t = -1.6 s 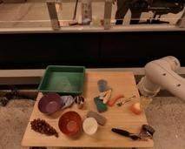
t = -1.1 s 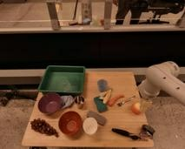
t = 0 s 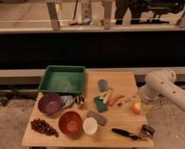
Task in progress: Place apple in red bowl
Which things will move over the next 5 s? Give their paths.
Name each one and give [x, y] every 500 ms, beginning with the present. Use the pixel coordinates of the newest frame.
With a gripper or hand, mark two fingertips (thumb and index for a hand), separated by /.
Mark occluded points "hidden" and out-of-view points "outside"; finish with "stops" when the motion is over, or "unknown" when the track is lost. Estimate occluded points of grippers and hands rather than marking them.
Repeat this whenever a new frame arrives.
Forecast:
red-yellow apple: [137, 108] [137, 108] [137, 108] [137, 108] [137, 108] [137, 108] [137, 108] [136, 108] [135, 106] [135, 104] [134, 104]
human hand: [102, 5]/[103, 7] [99, 6]/[100, 8] [95, 7]/[96, 9] [93, 8]/[95, 10] [98, 6]/[99, 8] [103, 4]/[104, 6] [103, 4]/[105, 6] [101, 2]/[103, 3] [85, 3]/[87, 5] [76, 17]/[77, 19] [72, 22]/[71, 24]
robot's right gripper: [143, 113]/[136, 94] [143, 113]/[136, 94] [143, 114]/[135, 95] [143, 114]/[135, 96] [143, 114]/[134, 96] [142, 114]/[134, 96] [141, 113]/[133, 97] [140, 112]/[133, 98] [138, 109]/[133, 100] [136, 103]/[135, 102] [135, 103]/[134, 102]

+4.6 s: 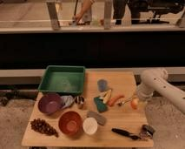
red-yellow apple: [135, 103] [134, 104] [132, 103] [127, 102] [120, 103] [112, 104] [104, 106] [94, 108] [83, 110] [75, 113] [71, 114]
human hand: [74, 20]/[75, 23] [72, 22]/[71, 24] [69, 22]/[67, 24] [72, 19]/[72, 22] [76, 17]/[77, 20] outside outside outside outside outside outside
robot's right gripper: [136, 102]/[136, 101] [134, 103]/[133, 102] [133, 101]/[132, 100] [124, 101]/[124, 100] [120, 102]/[119, 101] [112, 103]/[111, 102] [103, 104]/[102, 103] [96, 106]/[95, 105] [85, 109]/[84, 109] [77, 111]/[76, 111] [72, 112]/[71, 111]

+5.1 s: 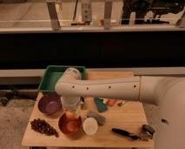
robot's right gripper: [72, 112]/[70, 111] [70, 112]/[69, 112] [70, 113]/[68, 112] [70, 113]/[68, 112] [71, 113]/[68, 112] [75, 115]/[66, 112] [77, 116]/[66, 112] [74, 115]/[69, 113] stops

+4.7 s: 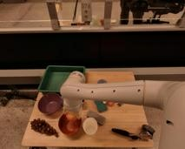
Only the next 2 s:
robot's right gripper: [75, 115]/[69, 113] [76, 115]/[68, 113] [76, 115]/[69, 113] [76, 115]/[68, 113] [82, 116]/[63, 111]

